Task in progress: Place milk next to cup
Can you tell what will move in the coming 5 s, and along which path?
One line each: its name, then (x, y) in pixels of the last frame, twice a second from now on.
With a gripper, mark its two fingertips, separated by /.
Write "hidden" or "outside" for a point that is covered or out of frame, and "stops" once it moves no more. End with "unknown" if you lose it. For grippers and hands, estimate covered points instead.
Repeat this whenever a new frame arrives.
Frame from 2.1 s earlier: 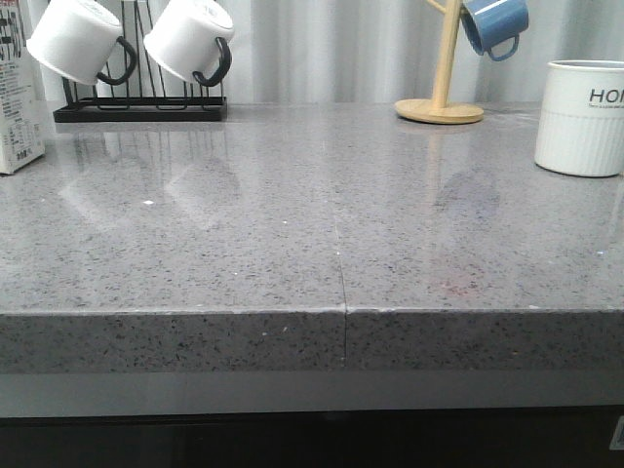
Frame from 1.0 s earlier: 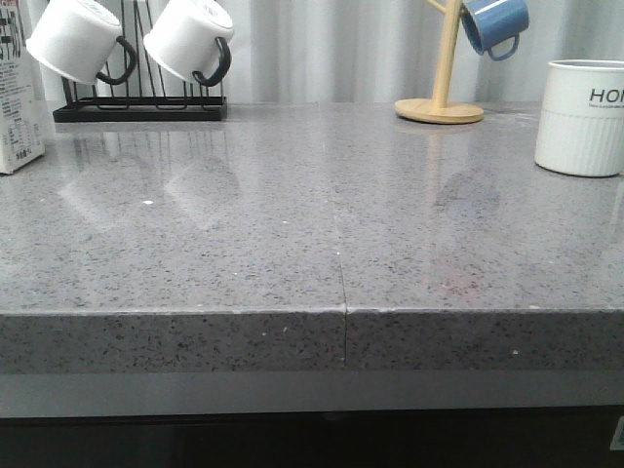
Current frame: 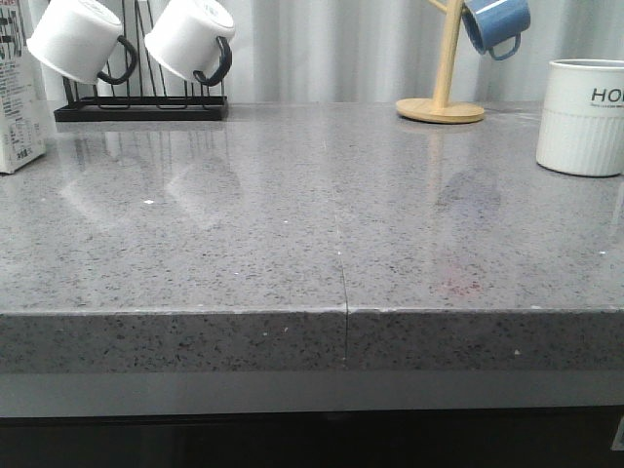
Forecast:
white HOME mug: (590, 118) (590, 118) (590, 118) (488, 98) (386, 78) (331, 105) (318, 128) stops
robot's right gripper: outside outside outside outside (465, 84)/(470, 84) (371, 136)/(375, 136) (372, 147)/(395, 145) (466, 113)/(466, 113) outside outside outside

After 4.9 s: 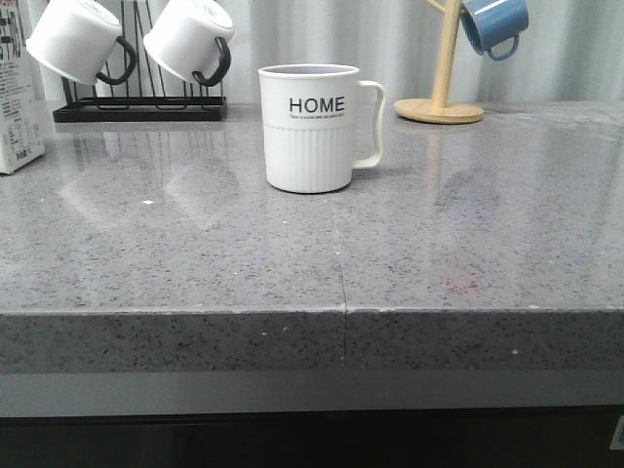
blue and white milk carton: (8, 83) (8, 83) (8, 83) (7, 82) (18, 62) (88, 42) (181, 65) (208, 81) stops
robot's left gripper: outside outside outside outside/(20, 61) outside/(23, 75) (88, 18)/(133, 11) (209, 65)/(250, 54) (215, 78)/(276, 63) (169, 56)/(233, 39) (9, 6)/(11, 6) outside

